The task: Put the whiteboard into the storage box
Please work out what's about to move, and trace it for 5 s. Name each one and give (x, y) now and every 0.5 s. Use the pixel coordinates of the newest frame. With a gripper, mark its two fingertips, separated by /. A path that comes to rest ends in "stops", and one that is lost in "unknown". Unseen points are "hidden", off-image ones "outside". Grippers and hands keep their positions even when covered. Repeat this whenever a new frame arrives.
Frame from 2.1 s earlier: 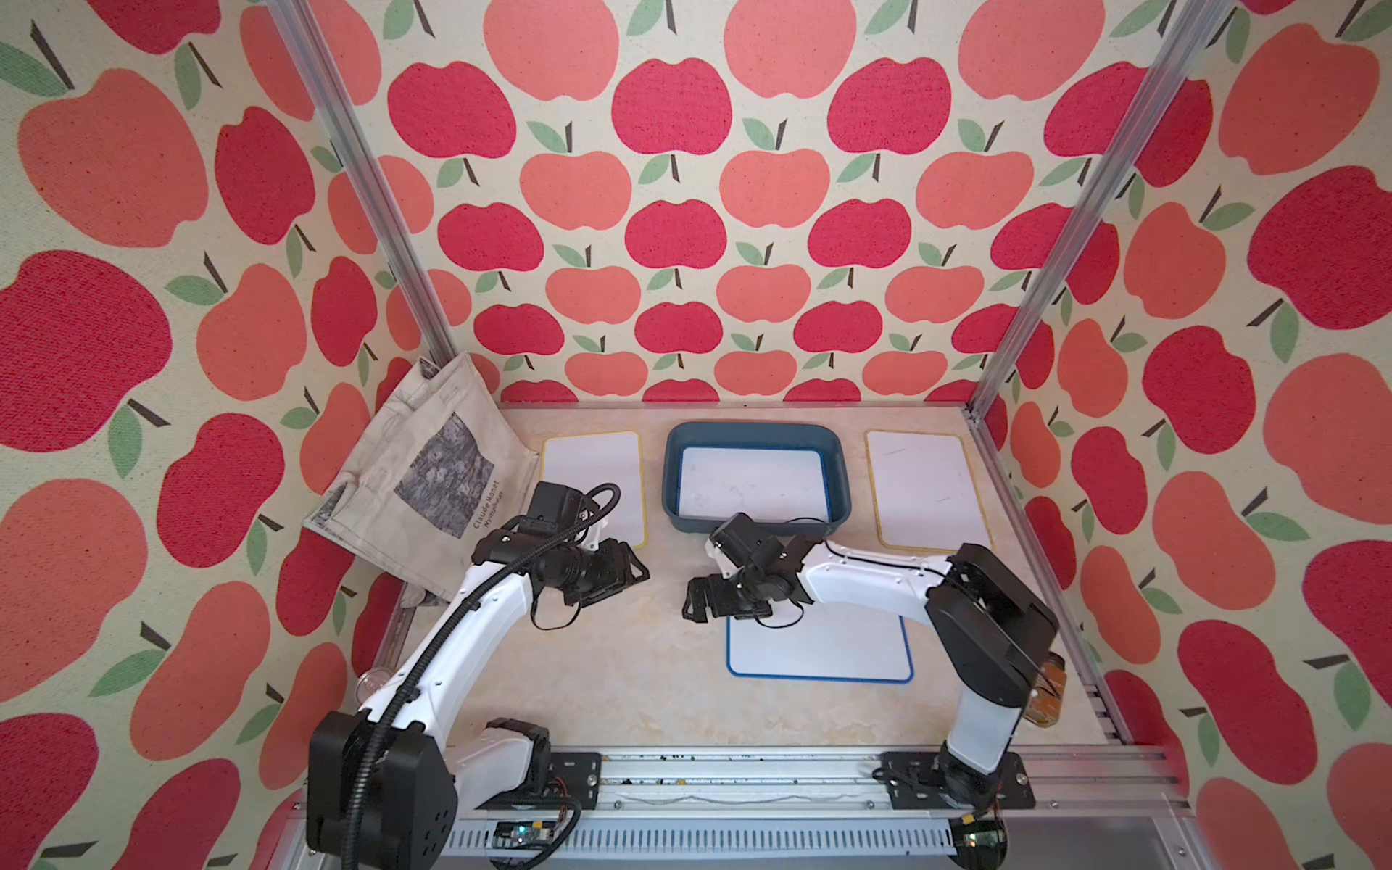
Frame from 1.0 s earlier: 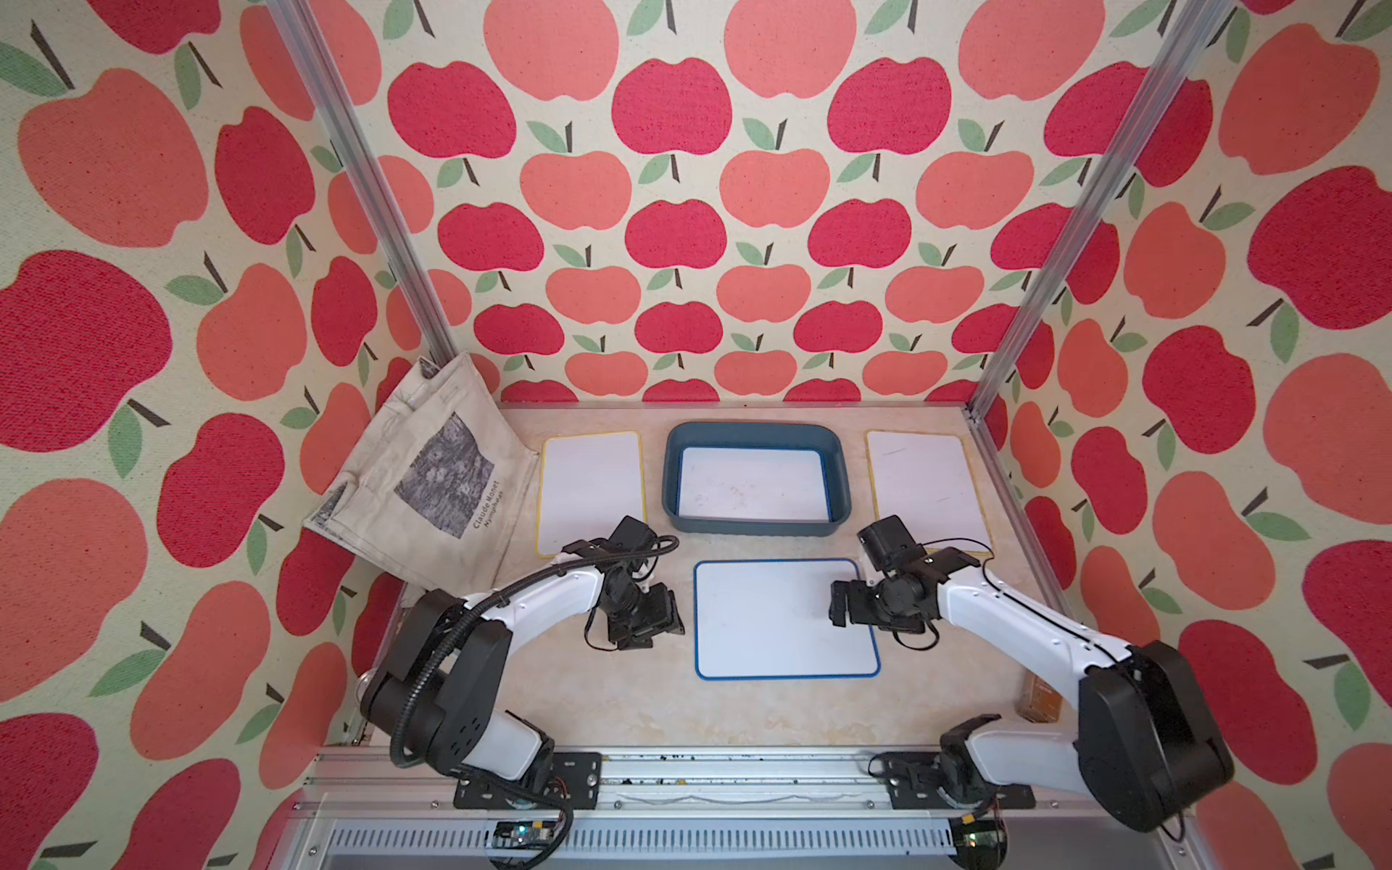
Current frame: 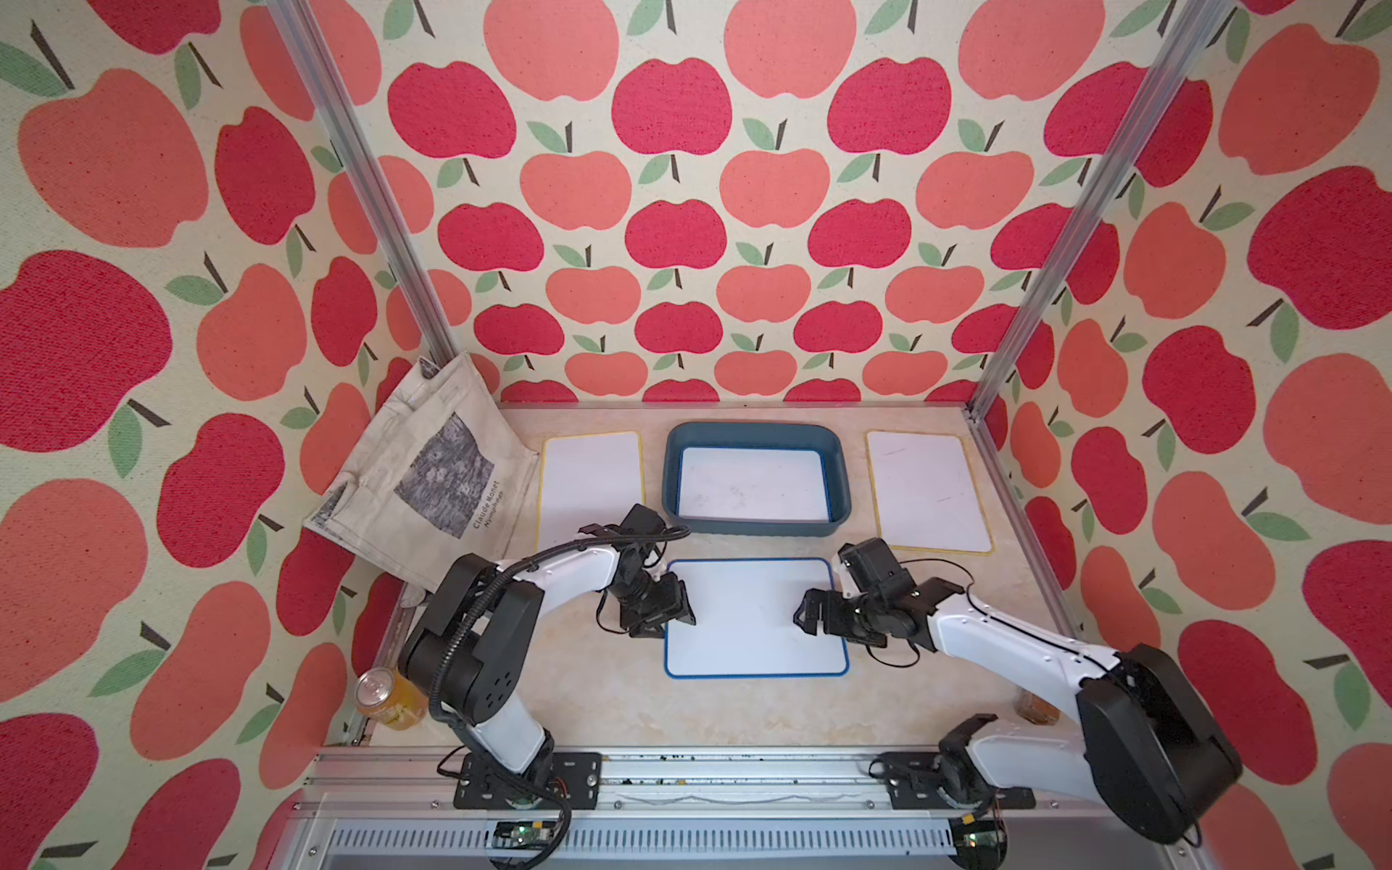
blue-framed whiteboard: (753, 616) (743, 619) (745, 619) (752, 616) (738, 620) (715, 628) (703, 625) stops
robot's left gripper: (665, 634)/(694, 622) (638, 638)/(671, 628) (658, 635)/(692, 627) (669, 649)/(697, 633) (679, 639)/(703, 623) (650, 642)/(677, 626) (646, 637)/(671, 619) (635, 634)/(658, 614) (630, 626)/(650, 607) (633, 628)/(648, 614) (639, 616)/(649, 607)
robot's right gripper: (794, 619)/(841, 630) (791, 631)/(840, 640) (786, 622)/(833, 631) (787, 598)/(833, 609) (775, 617)/(823, 625) (765, 642)/(808, 650) (752, 638)/(792, 647) stops

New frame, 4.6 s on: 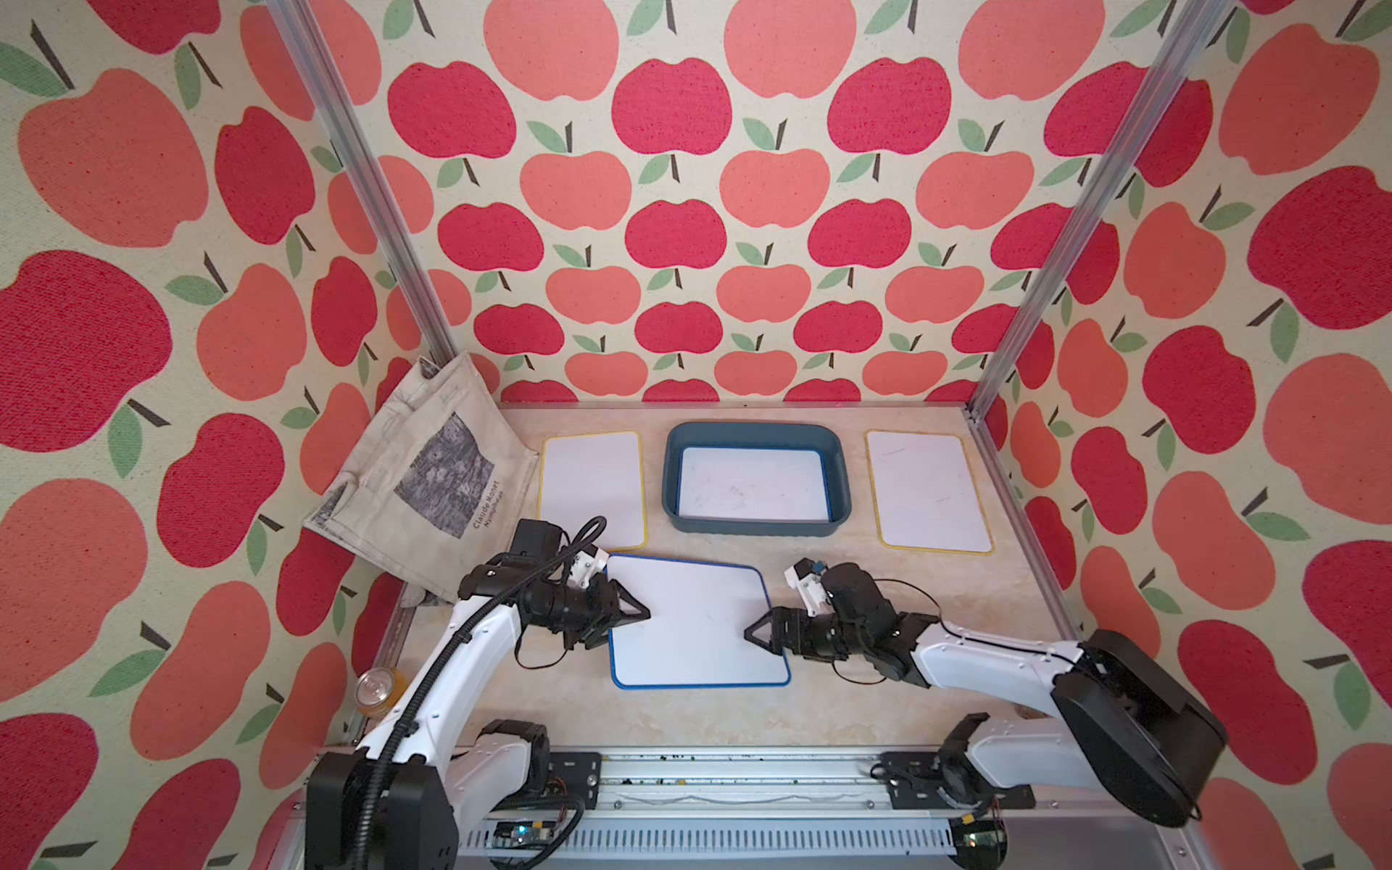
blue-framed whiteboard: (696, 622) (703, 616) (705, 613) (705, 611) (707, 608) (696, 591) (694, 530) (708, 457) (735, 435) (755, 456) (759, 465)
robot's left gripper: (634, 628)/(648, 614) (640, 614)/(650, 606) (641, 610)/(650, 602) (655, 604)/(659, 600) (658, 602)/(659, 601) (645, 592)/(647, 592) (639, 541)/(641, 540) (658, 441)/(659, 441) (693, 427)/(695, 426) (716, 443)/(717, 443) (716, 455)/(719, 453)
robot's right gripper: (747, 637)/(782, 644) (753, 642)/(788, 649) (754, 645)/(789, 652) (754, 644)/(789, 651) (778, 642)/(817, 651) (814, 579)/(862, 586) (845, 551)/(898, 559) (862, 532)/(917, 542) stops

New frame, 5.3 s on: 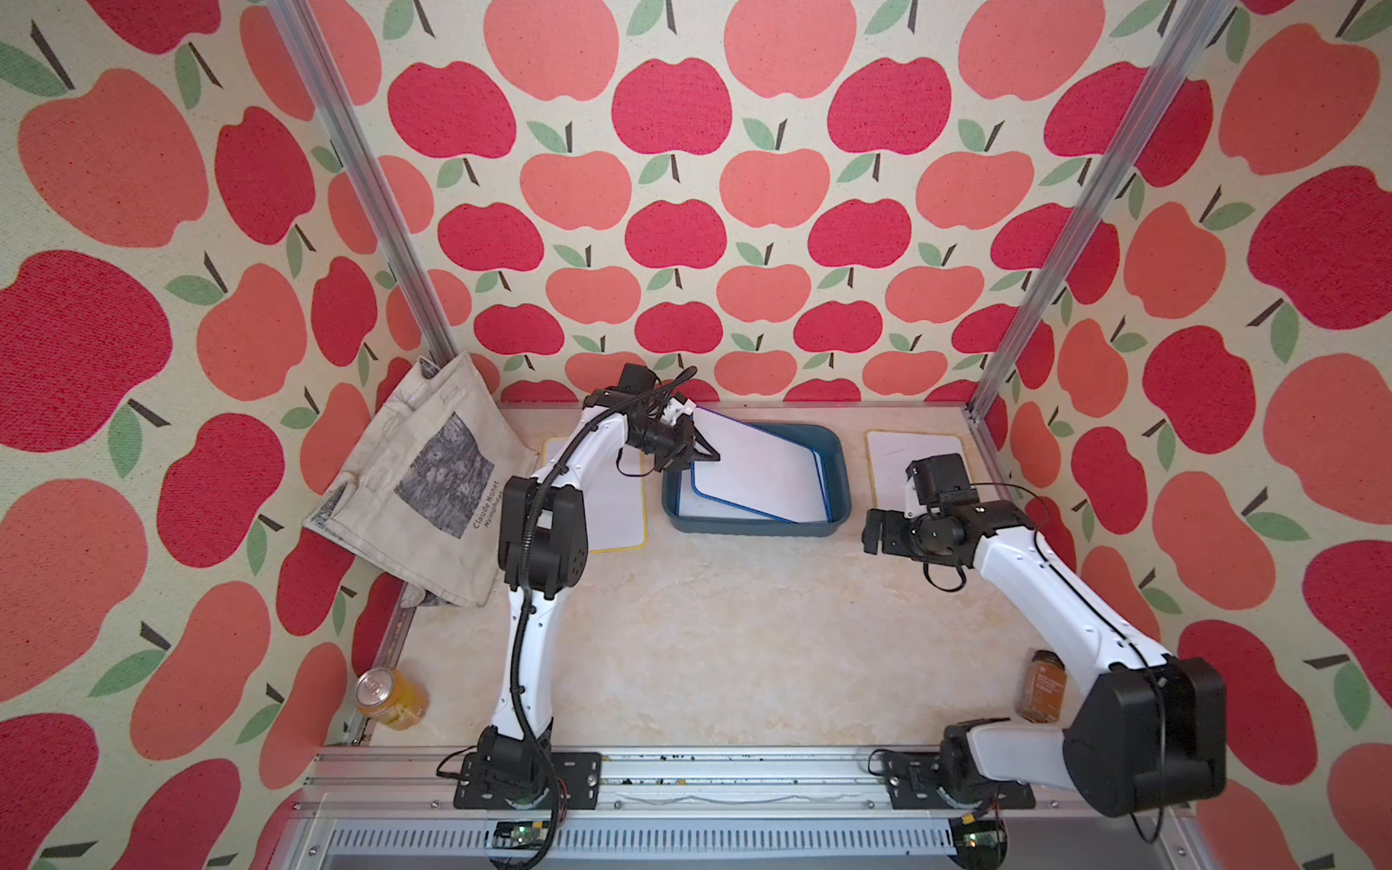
robot's left gripper: (715, 461)/(720, 457) (709, 473)/(717, 467) (702, 476)/(711, 469) (694, 484)/(705, 477) (691, 491)/(704, 486) (690, 495)/(703, 491) (686, 497)/(702, 495) (679, 501)/(698, 499) (680, 482)/(701, 479) (610, 512)/(630, 508) (601, 516)/(608, 513)
robot's right gripper: (865, 536)/(920, 545) (862, 537)/(917, 546) (858, 537)/(912, 548) (855, 545)/(908, 557) (849, 555)/(901, 567) (842, 556)/(891, 571) (838, 559)/(886, 575) (832, 563)/(880, 579) (831, 568)/(878, 584) (828, 567)/(876, 582) (823, 563)/(871, 575)

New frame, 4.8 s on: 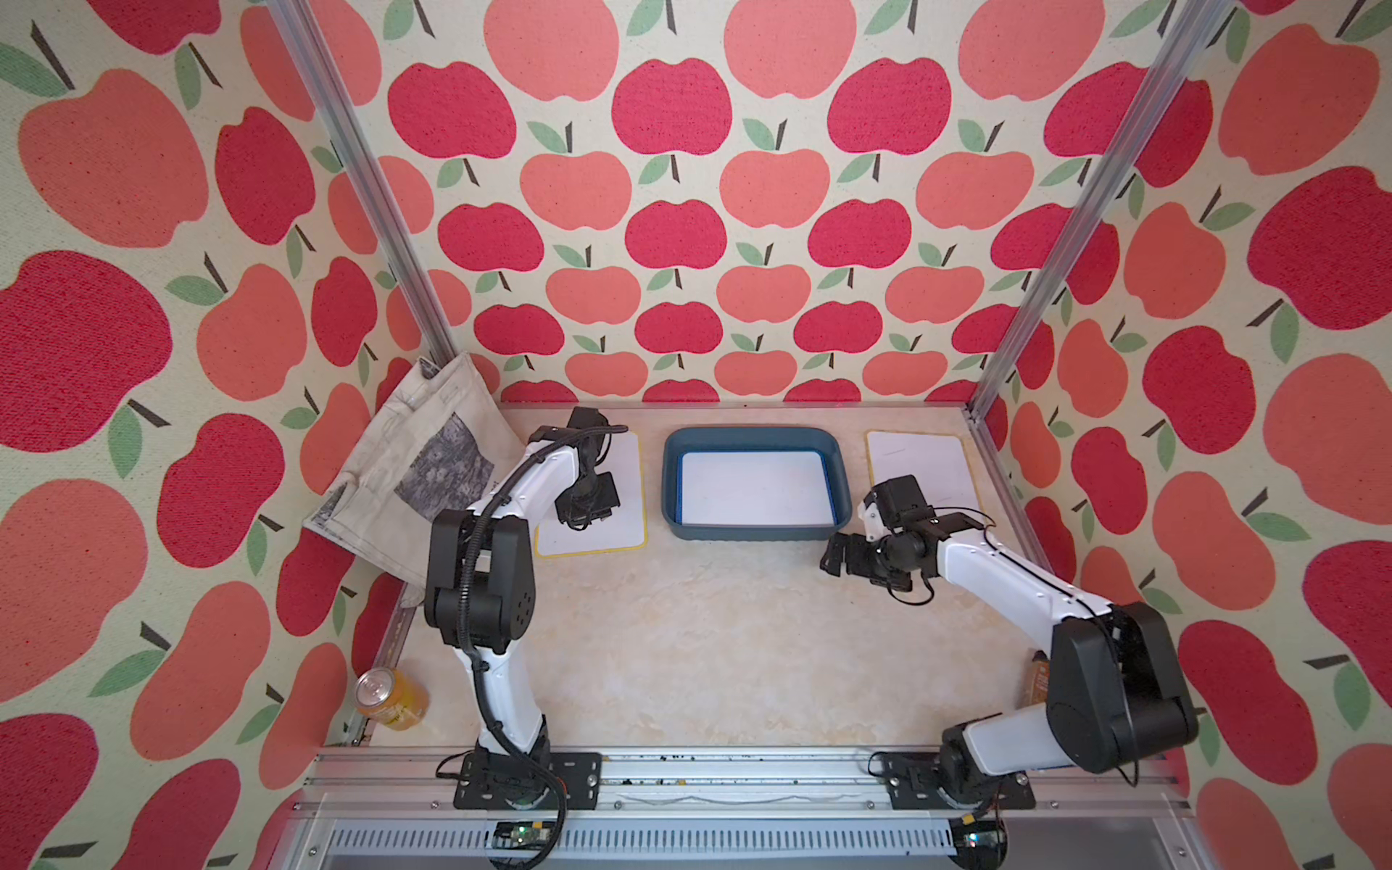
yellow-framed whiteboard: (592, 492) (596, 499) (602, 508) (610, 522) (618, 537) (613, 561) (613, 561) (613, 561) (609, 564) (610, 577) (639, 596)
robot's left gripper: (591, 521)/(601, 518) (608, 527)/(611, 526) (620, 553)/(623, 552) (634, 579)/(637, 578) (652, 607)/(655, 605) (631, 629)/(637, 626) (576, 506)/(583, 501) (579, 483)/(584, 480) (582, 488)/(588, 485) (568, 513)/(575, 509) (577, 543)/(584, 538)
robot's right gripper: (822, 563)/(871, 576) (824, 562)/(873, 574) (828, 575)/(877, 588) (830, 587)/(878, 601) (822, 600)/(870, 612) (763, 628)/(807, 625) (687, 648)/(726, 630) (635, 664)/(671, 639) (621, 661)/(659, 637) (644, 651)/(685, 631) (681, 642)/(726, 624)

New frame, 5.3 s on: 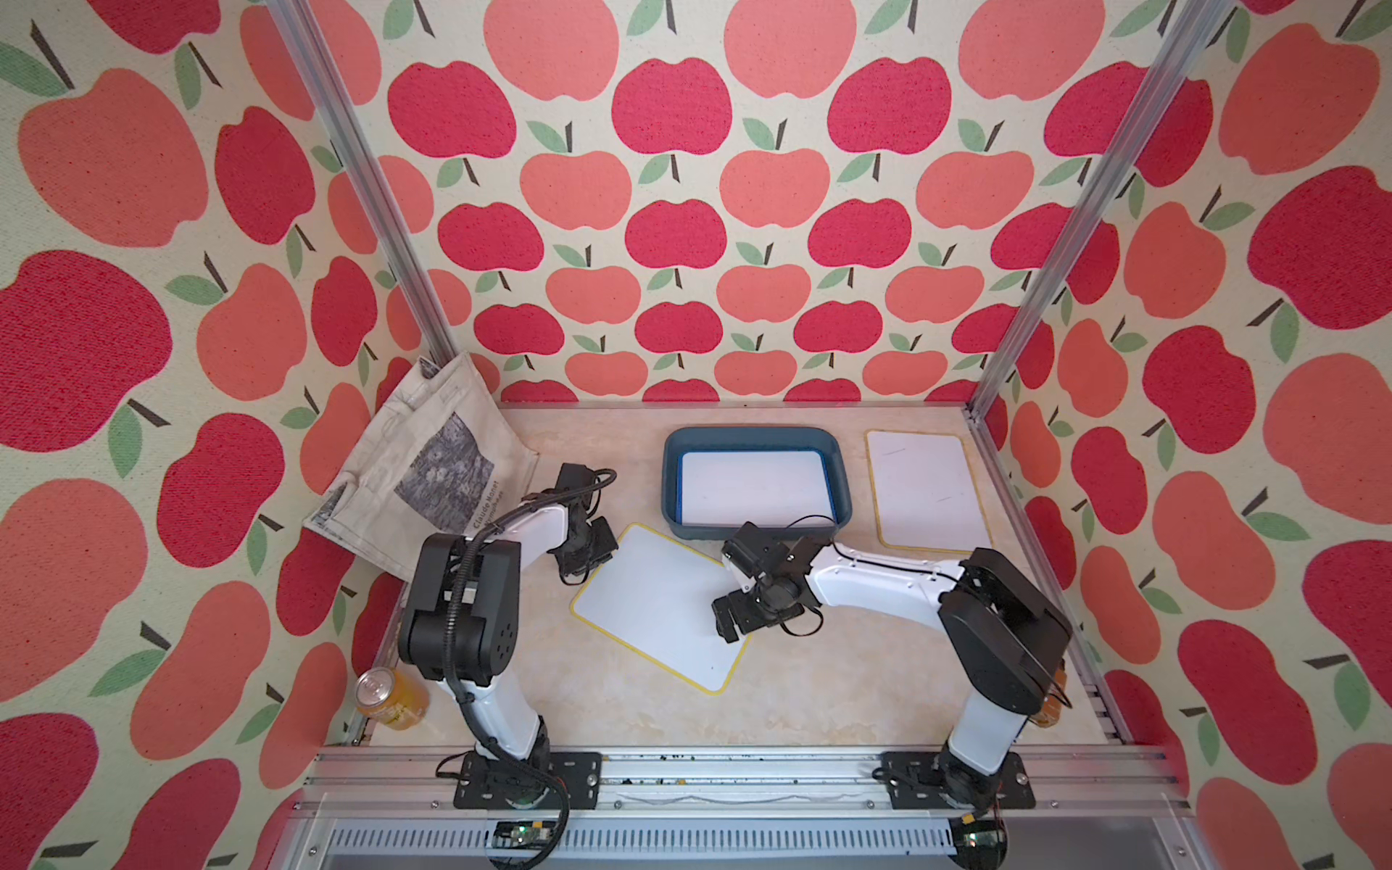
yellow-framed whiteboard: (672, 605) (711, 619) (723, 625) stops
robot's left gripper: (599, 565)/(607, 560) (631, 602)/(641, 596) (639, 620)/(655, 611) (621, 642)/(644, 631) (619, 668)/(648, 658) (636, 669)/(666, 660) (646, 668)/(673, 654) (657, 664)/(677, 647) (656, 659)/(672, 643) (648, 650)/(667, 635) (625, 643)/(652, 628)
robot's right gripper: (718, 630)/(765, 613) (758, 620)/(807, 604) (766, 613)/(814, 598) (764, 605)/(812, 591) (786, 643)/(834, 630) (769, 638)/(815, 632) (771, 628)/(818, 626) (776, 622)/(825, 619) (775, 620)/(825, 618) (775, 632)/(824, 630) (778, 649)/(827, 646)

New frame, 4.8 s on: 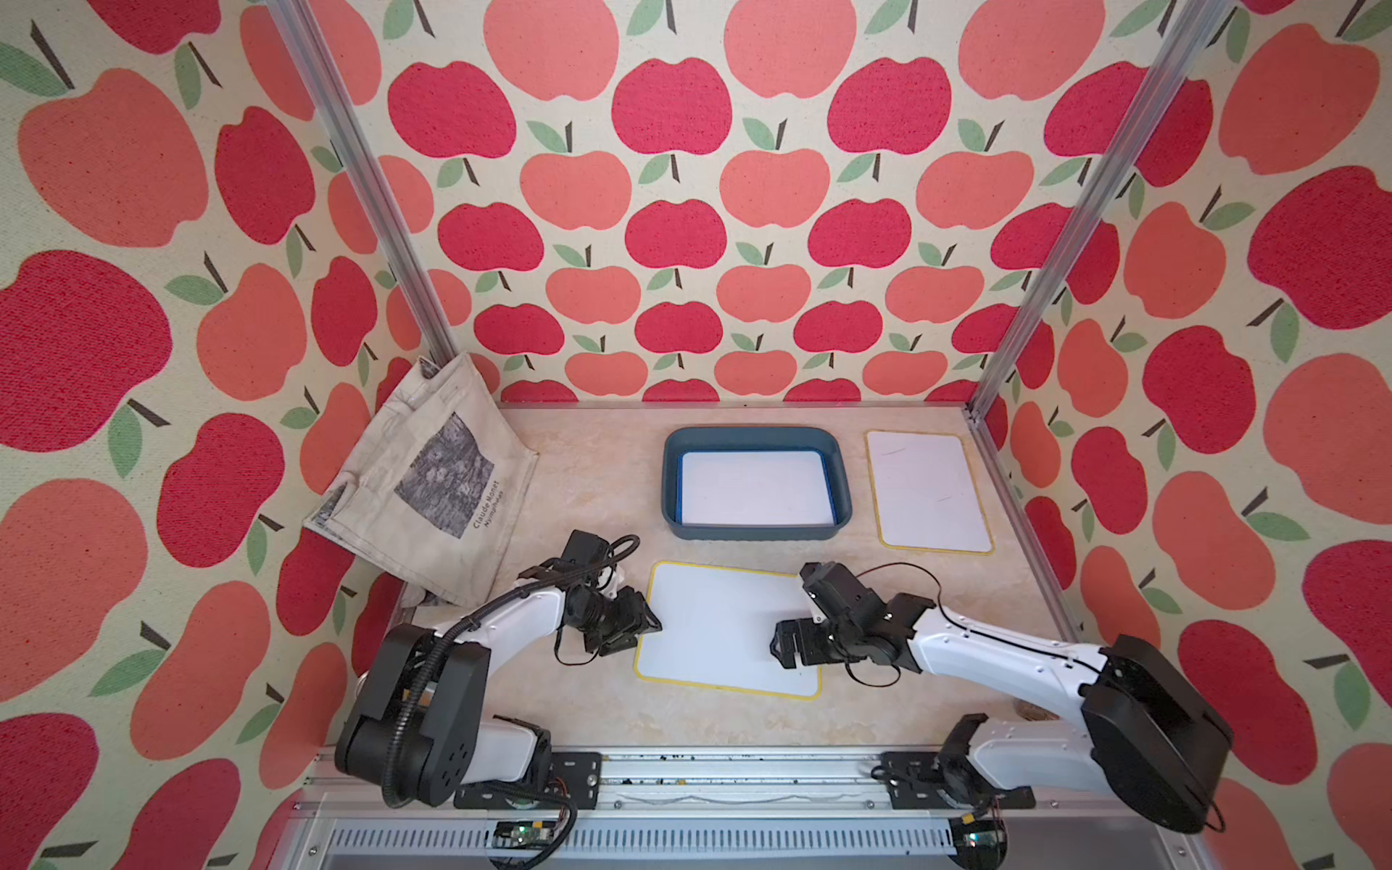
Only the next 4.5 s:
robot's left gripper: (636, 642)/(659, 628) (619, 644)/(652, 632) (646, 646)/(681, 636) (671, 656)/(698, 636) (674, 655)/(695, 633) (653, 635)/(681, 621) (629, 640)/(666, 630) (636, 648)/(676, 642) (647, 647)/(683, 634) (663, 647)/(692, 629)
robot's right gripper: (772, 649)/(821, 644) (780, 651)/(828, 649) (775, 642)/(823, 642) (790, 629)/(842, 630) (793, 625)/(845, 629) (783, 643)/(833, 645) (788, 647)/(835, 651) (776, 644)/(821, 647) (776, 624)/(820, 629) (786, 617)/(833, 623)

